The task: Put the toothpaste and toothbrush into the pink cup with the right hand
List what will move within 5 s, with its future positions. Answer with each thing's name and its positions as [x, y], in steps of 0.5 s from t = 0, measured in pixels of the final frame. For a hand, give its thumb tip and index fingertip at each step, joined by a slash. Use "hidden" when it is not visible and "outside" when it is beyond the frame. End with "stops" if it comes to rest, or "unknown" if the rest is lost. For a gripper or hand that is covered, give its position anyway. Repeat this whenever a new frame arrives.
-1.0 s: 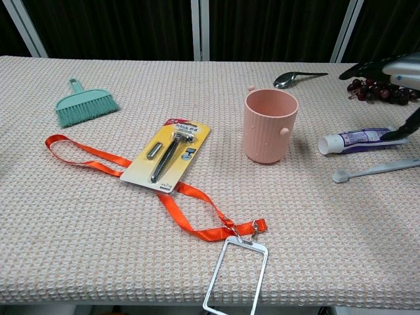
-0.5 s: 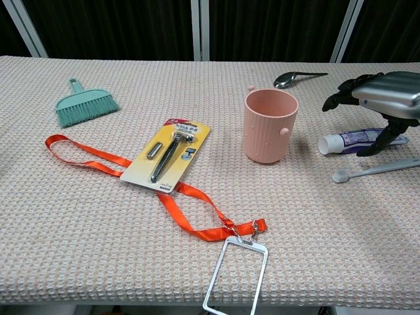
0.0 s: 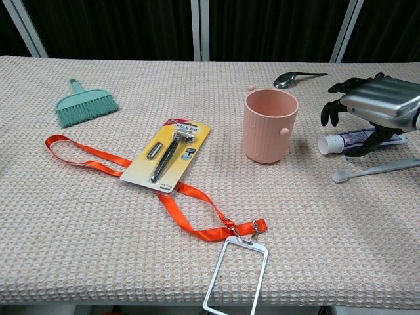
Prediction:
purple and white toothpaste tube: [362, 140] [364, 141] [383, 118] [365, 20] [285, 43] [267, 70] [264, 100] [261, 110] stops
right robot hand: [346, 154]/[324, 125] [344, 155]/[335, 133] [360, 125]/[354, 98] [358, 0]/[361, 0] [274, 12]/[285, 5] [253, 53]/[270, 30] [249, 88]/[264, 64] [251, 101]/[261, 68] [262, 97]/[260, 59] [313, 56]/[312, 14] [402, 131]/[380, 107]

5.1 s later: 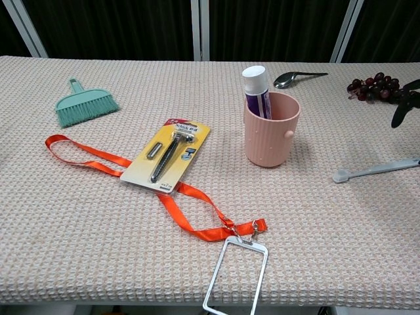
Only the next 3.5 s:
light grey toothbrush: [379, 169] [379, 169] [378, 169] [376, 167] [377, 139] [367, 48] [303, 42] [281, 55]
right robot hand: [419, 146]/[394, 126] [388, 178]/[373, 154] [377, 177]/[367, 160] [372, 173]/[369, 164] [374, 146]/[375, 134] [363, 50]/[367, 34] [299, 31]/[298, 22] [277, 51]/[276, 41]

